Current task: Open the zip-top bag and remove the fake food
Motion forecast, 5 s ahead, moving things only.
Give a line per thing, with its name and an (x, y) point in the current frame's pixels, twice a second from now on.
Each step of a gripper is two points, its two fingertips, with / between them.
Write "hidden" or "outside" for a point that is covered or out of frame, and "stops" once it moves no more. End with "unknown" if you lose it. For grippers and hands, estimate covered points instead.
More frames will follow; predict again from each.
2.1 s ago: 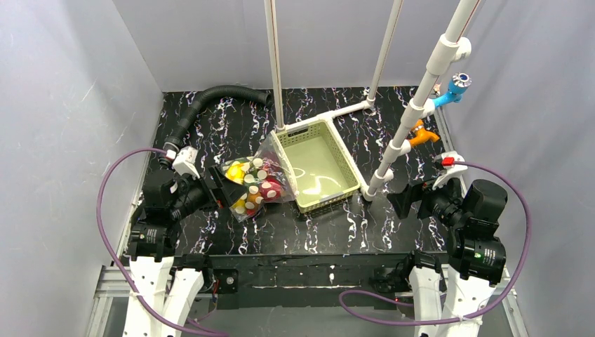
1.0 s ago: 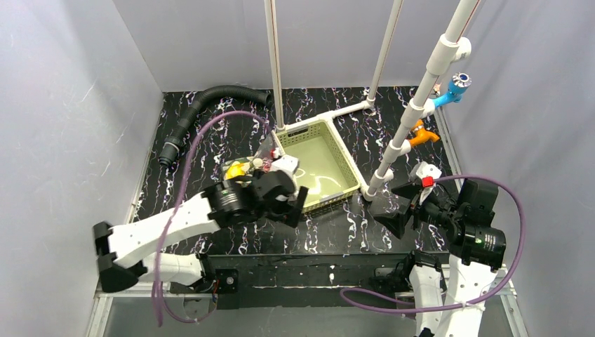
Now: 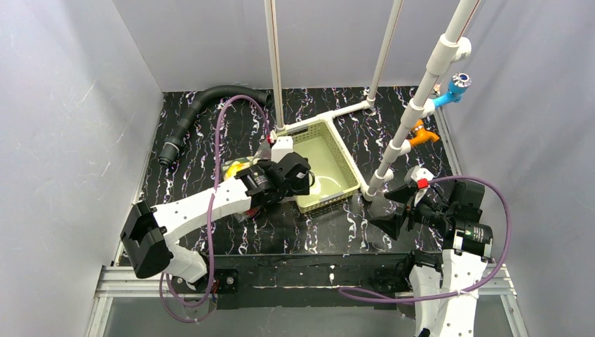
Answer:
clear zip-top bag of fake food: (257, 181) (257, 181) (257, 181) (257, 181) (255, 184) (251, 189) (256, 193) (257, 201) (254, 206) (251, 213) (253, 226)
robot's left gripper: (275, 184)/(302, 183) (273, 185)/(300, 181) (278, 181)/(305, 178) (280, 175)/(306, 173) (286, 176)/(290, 176) (270, 170)/(271, 170) (251, 173)/(253, 173) (248, 181)/(250, 182) (244, 193)/(245, 194) (241, 199)/(242, 200) (241, 209)/(242, 210)
robot's right gripper: (370, 217)/(384, 194) (370, 216)/(384, 193) (370, 216)/(384, 193) (370, 216)/(383, 193) (370, 217)/(383, 193) (370, 217)/(383, 193) (370, 221)/(382, 194) (368, 232)/(374, 202) (367, 242)/(366, 211) (367, 248)/(363, 216) (367, 254)/(358, 222)

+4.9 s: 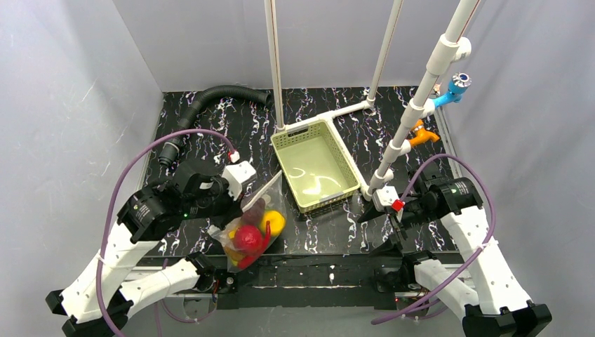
clear zip-top bag of fake food: (251, 224) (259, 230) (267, 234) (277, 233) (289, 232) (297, 232) (308, 235) (306, 238) (306, 238) (316, 236) (327, 232)
robot's left gripper: (242, 212)/(243, 213) (251, 220)/(252, 221) (259, 222)/(260, 223) (270, 222)/(271, 224) (283, 217)/(283, 218) (297, 221)/(297, 222) (305, 218)/(306, 219) (307, 220)/(307, 221) (305, 220)/(305, 222) (304, 219)/(304, 221) (279, 202)/(292, 228)
robot's right gripper: (367, 254)/(357, 223) (369, 250)/(360, 217) (369, 250)/(360, 216) (367, 246)/(357, 212) (366, 244)/(354, 210) (363, 245)/(348, 212) (344, 228)/(332, 198) (327, 217)/(319, 191) (322, 218)/(320, 214) (325, 219)/(325, 219) (338, 217)/(338, 217)

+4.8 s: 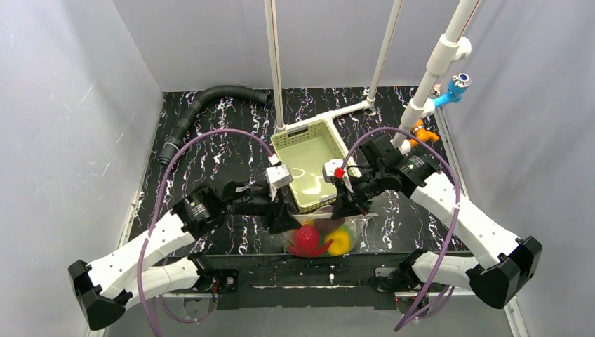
clear zip-top bag of fake food: (324, 235) (332, 228) (338, 223) (339, 223) (340, 224) (341, 224) (341, 223) (338, 223) (335, 223) (335, 227) (336, 229)
robot's left gripper: (297, 212)/(302, 225) (273, 202)/(286, 228) (284, 205)/(295, 232) (288, 206)/(298, 233) (291, 207)/(300, 234) (296, 205)/(305, 231) (297, 195)/(309, 220) (309, 191)/(318, 206) (317, 194)/(318, 198) (312, 199)/(312, 200) (316, 202)/(316, 204)
robot's right gripper: (331, 217)/(331, 217) (341, 214)/(341, 214) (346, 210)/(346, 210) (345, 213)/(345, 213) (343, 210)/(343, 210) (343, 211)/(343, 211) (342, 211)/(342, 211) (342, 213)/(342, 213) (344, 212)/(344, 212) (342, 208)/(341, 195) (325, 210)/(318, 186)

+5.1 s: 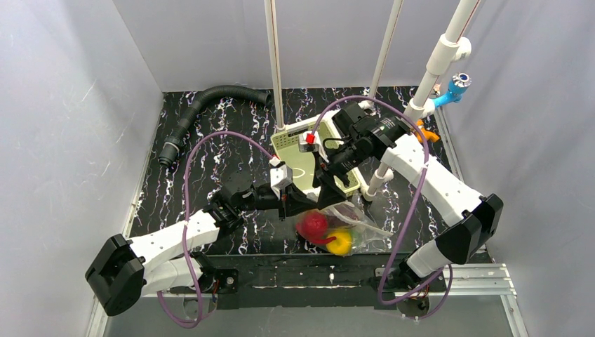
robot's left gripper: (318, 205)/(318, 206) (319, 206)/(319, 207) (317, 206)/(317, 207) (317, 206)/(317, 207) (310, 198)/(314, 226) (302, 196)/(308, 225) (305, 200)/(310, 224) (312, 210)/(312, 211) (303, 210)/(303, 211) (299, 208)/(300, 209) (298, 205)/(299, 206)
robot's right gripper: (316, 207)/(313, 187) (311, 210)/(308, 199) (311, 208)/(309, 200) (310, 203)/(309, 201) (311, 205)/(311, 204) (311, 210)/(311, 208) (311, 210)/(311, 208) (312, 211)/(311, 209) (315, 212)/(315, 210) (318, 211)/(318, 209) (323, 206)/(322, 204)

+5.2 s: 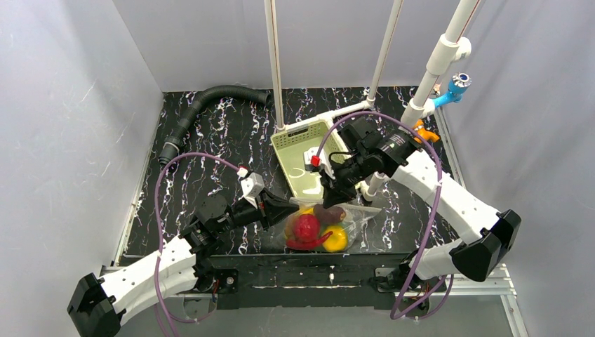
robot's right gripper: (324, 205)/(323, 203) (328, 204)/(328, 202) (331, 202)/(330, 200) (336, 200)/(336, 198) (347, 206)/(347, 204) (351, 210)/(351, 209) (353, 211)/(353, 209) (358, 213)/(358, 211) (365, 213)/(365, 211) (381, 218)/(381, 216) (384, 222)/(384, 219)

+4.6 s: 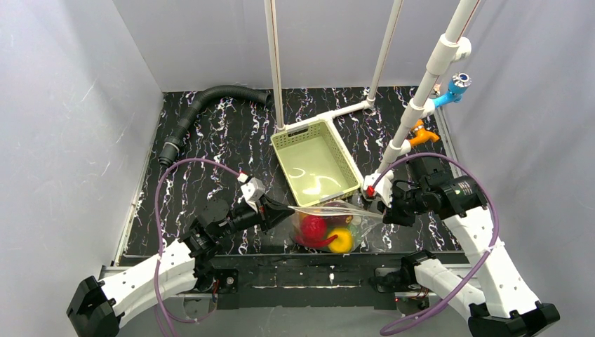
robot's left gripper: (294, 208)/(294, 209) (298, 208)/(298, 209) (301, 207)/(301, 208) (301, 207)/(302, 208) (302, 207)/(302, 208) (303, 206)/(304, 207) (303, 206)/(304, 207) (303, 206)/(303, 207) (303, 206)/(303, 207) (283, 195)/(301, 204) (264, 201)/(286, 193)
robot's right gripper: (384, 220)/(385, 218) (376, 230)/(377, 217) (369, 236)/(368, 210) (365, 227)/(363, 199) (356, 216)/(354, 188) (339, 214)/(337, 188) (333, 210)/(333, 190) (334, 211)/(334, 196) (335, 204)/(335, 204) (340, 203)/(340, 203) (340, 207)/(340, 207)

